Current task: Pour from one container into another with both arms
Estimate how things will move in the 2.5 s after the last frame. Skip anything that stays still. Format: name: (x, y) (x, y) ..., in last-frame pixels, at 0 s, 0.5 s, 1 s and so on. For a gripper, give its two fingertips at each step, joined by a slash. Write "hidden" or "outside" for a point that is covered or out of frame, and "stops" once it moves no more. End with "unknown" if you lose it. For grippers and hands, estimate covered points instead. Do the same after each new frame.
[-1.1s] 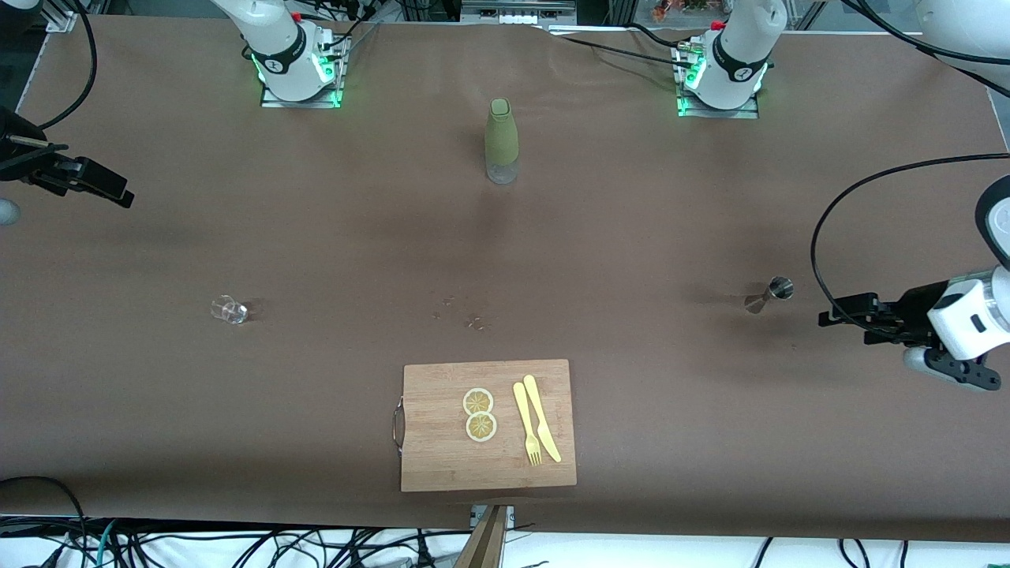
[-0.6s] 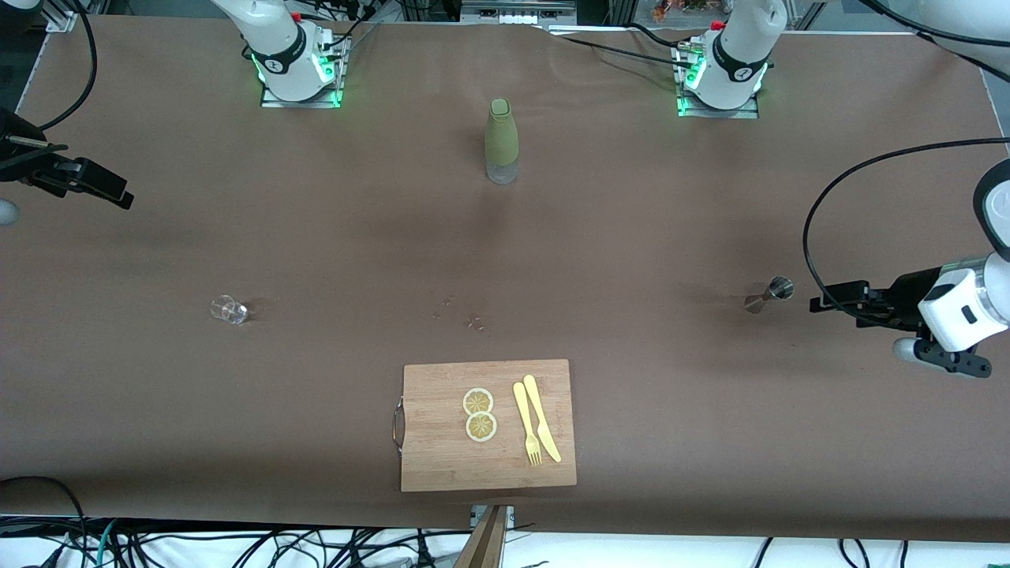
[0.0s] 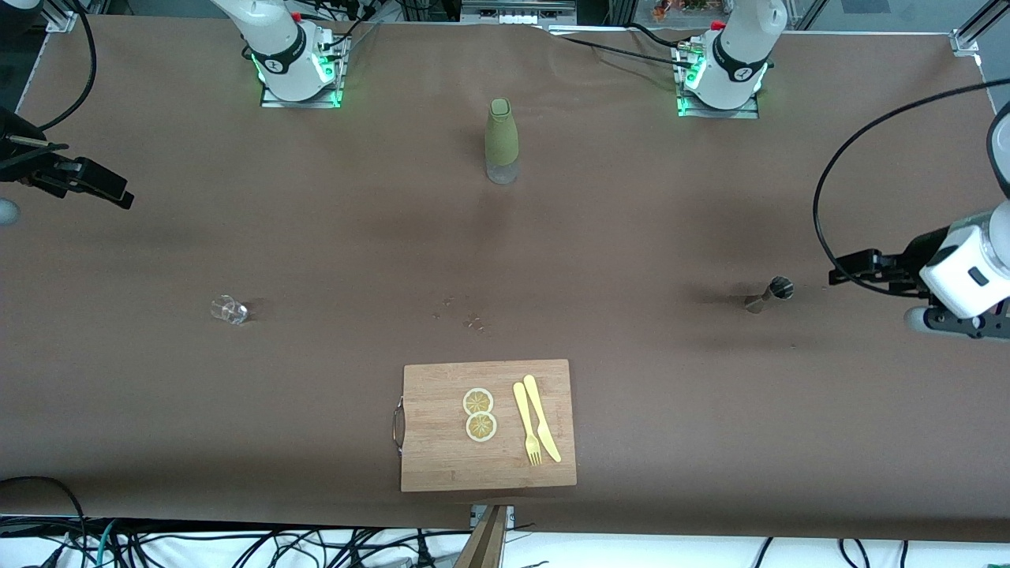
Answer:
robot's left gripper: (832, 276)/(887, 284) (850, 230)/(909, 235) (851, 204)/(914, 205) (858, 202)/(921, 203) (862, 193)/(927, 194) (867, 193)/(932, 193)

